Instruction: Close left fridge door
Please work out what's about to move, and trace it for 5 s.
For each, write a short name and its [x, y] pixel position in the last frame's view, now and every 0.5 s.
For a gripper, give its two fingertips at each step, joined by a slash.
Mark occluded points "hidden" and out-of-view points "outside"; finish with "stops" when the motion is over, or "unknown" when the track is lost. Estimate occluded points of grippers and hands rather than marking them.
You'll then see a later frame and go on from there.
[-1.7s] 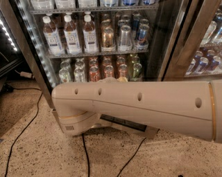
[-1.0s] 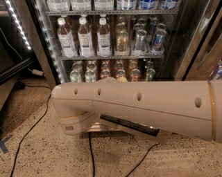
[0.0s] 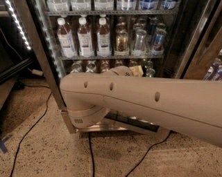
steel-framed glass fridge door: [124, 58] [124, 58] [124, 58] [123, 58] [123, 57] [123, 57] [122, 57] [122, 56] [126, 57] [132, 58] [138, 59]
robot gripper: [140, 67]/[142, 76] [150, 62]/[152, 71] [153, 60]/[154, 70] [164, 55]/[165, 65] [175, 48]/[175, 58] [184, 43]/[183, 53] [186, 40]/[186, 50] [189, 37]/[188, 47] [191, 35]/[190, 45] [192, 34]/[191, 44] [194, 33]/[193, 43]

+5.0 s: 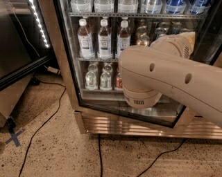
steel-framed glass fridge door: [138, 59] [138, 59] [138, 59] [138, 59] [138, 59] [138, 59] [137, 58] [137, 58] [142, 60] [146, 62] [146, 62]
robot gripper: [194, 33]/[193, 43] [195, 31]/[194, 41] [197, 29]/[195, 39] [197, 28]/[196, 38] [199, 27]/[197, 37] [201, 25]/[199, 35] [205, 20]/[204, 29] [206, 20]/[205, 29] [210, 19]/[208, 29] [213, 19]/[210, 29] [211, 20]/[209, 29]

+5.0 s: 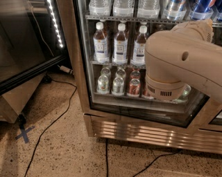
steel-framed glass fridge door: [146, 62] [130, 59] [124, 59] stops
robot gripper: [211, 20]/[209, 29] [217, 19]/[214, 27] [219, 18]/[216, 27] [217, 17]/[214, 26] [217, 16]/[214, 25] [217, 16]/[214, 24] [218, 15]/[215, 24] [218, 14]/[215, 23] stops

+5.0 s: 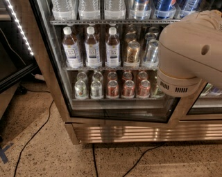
steel-framed glass fridge door: [124, 58] [124, 58] [124, 58] [124, 58] [124, 58] [136, 60] [117, 58] [101, 56] stops
robot gripper: [219, 13]/[216, 22] [219, 14]/[216, 23] [219, 14]/[216, 23] [219, 15]/[216, 23] [219, 15]/[216, 24] [220, 15]/[217, 23] [215, 16]/[212, 24] [208, 18]/[205, 25] [207, 17]/[204, 25] stops

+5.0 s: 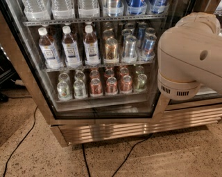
steel-framed glass fridge door: [101, 56] [101, 56] [101, 56] [101, 56] [101, 56] [101, 56] [103, 57] [106, 58] [110, 59] stops
robot gripper: [207, 16]/[204, 24] [206, 15]/[203, 22] [205, 14]/[202, 21] [204, 13]/[201, 21] [204, 13]/[202, 21] [205, 13]/[202, 21] [208, 13]/[205, 21] [212, 14]/[209, 21] [217, 14]/[214, 22] [219, 12]/[216, 21] [221, 11]/[218, 19]

